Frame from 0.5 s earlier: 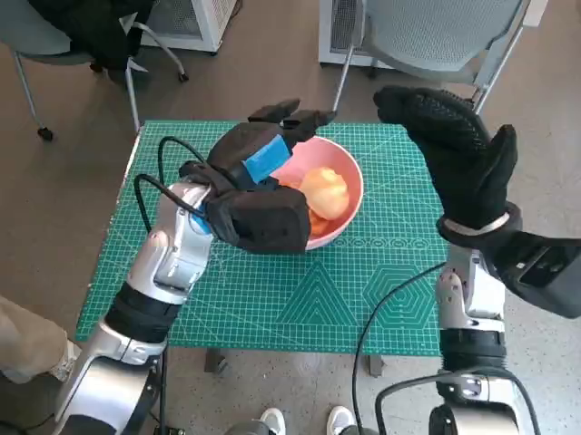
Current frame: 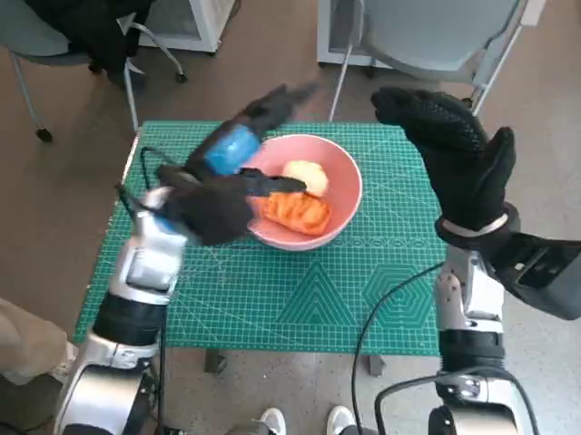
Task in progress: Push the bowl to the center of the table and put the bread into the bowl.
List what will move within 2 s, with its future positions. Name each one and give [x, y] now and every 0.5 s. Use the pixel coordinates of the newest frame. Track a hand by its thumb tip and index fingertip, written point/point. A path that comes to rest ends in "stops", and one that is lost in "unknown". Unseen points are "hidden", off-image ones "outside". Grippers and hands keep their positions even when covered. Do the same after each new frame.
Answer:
left robot hand: [305, 186]/[318, 86] [274, 188]/[280, 84] [243, 190]/[242, 82] [238, 195]/[239, 86] [238, 193]/[242, 84]
right robot hand: [507, 129]/[373, 95] [513, 141]/[371, 100] [519, 154]/[368, 105] [510, 165]/[364, 111] [503, 173]/[362, 116]

